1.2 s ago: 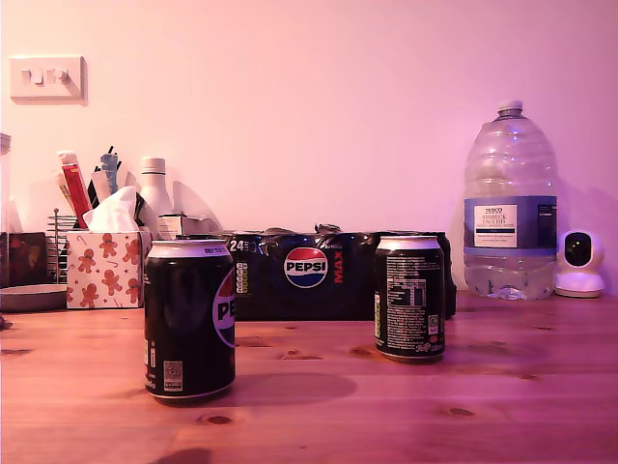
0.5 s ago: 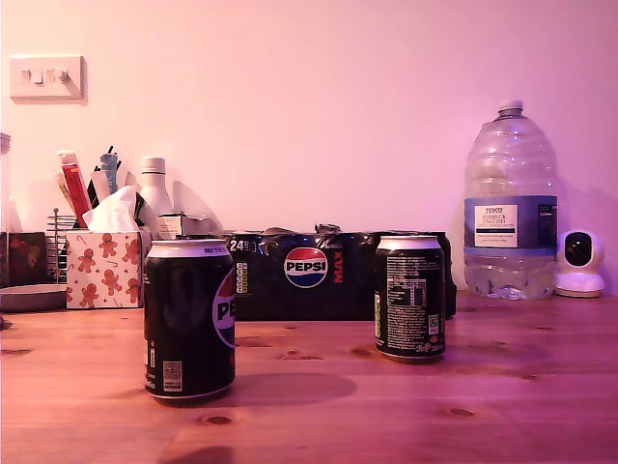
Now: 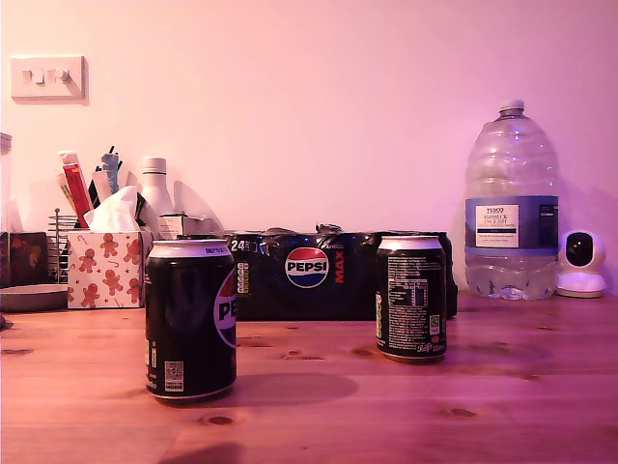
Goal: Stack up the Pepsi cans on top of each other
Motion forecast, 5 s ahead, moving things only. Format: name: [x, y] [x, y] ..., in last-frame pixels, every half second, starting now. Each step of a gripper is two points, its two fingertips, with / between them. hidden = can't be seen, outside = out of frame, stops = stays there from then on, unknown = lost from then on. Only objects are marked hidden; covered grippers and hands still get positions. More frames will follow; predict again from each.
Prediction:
black Pepsi can: [410, 299] [410, 299] [410, 299] [410, 299] [410, 299] [410, 299] [394, 263] [378, 227] [361, 191] [265, 109] [227, 101]
black robot gripper: outside outside [514, 153]/[562, 181] [468, 188]/[518, 209] [422, 224]/[474, 237] [377, 259]/[431, 266] [361, 224]/[415, 231] [345, 188]/[399, 196] [329, 153]/[382, 161] [222, 59]/[288, 90] [178, 46]/[250, 83]

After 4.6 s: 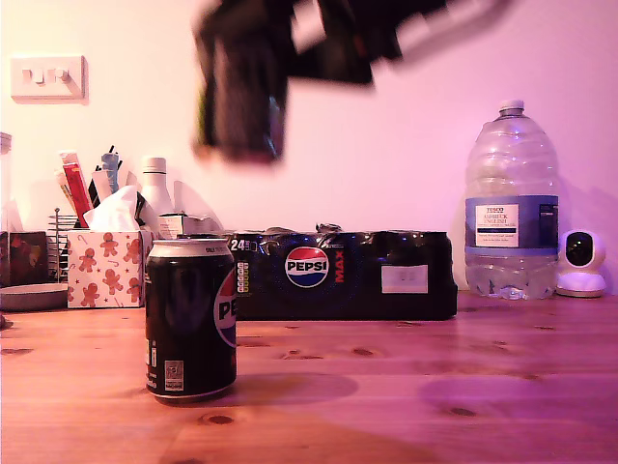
black Pepsi can: [241, 89] [223, 104] [211, 128] [198, 151] [193, 161] stops
black robot gripper: [195, 36]/[265, 72] [174, 48]/[246, 86] [161, 81]/[235, 113] [148, 114]/[223, 140] [143, 127]/[218, 151] [143, 129]/[218, 152] [138, 127]/[225, 154] [181, 36]/[229, 69] [245, 17]/[277, 41] [353, 99]/[380, 100] outside

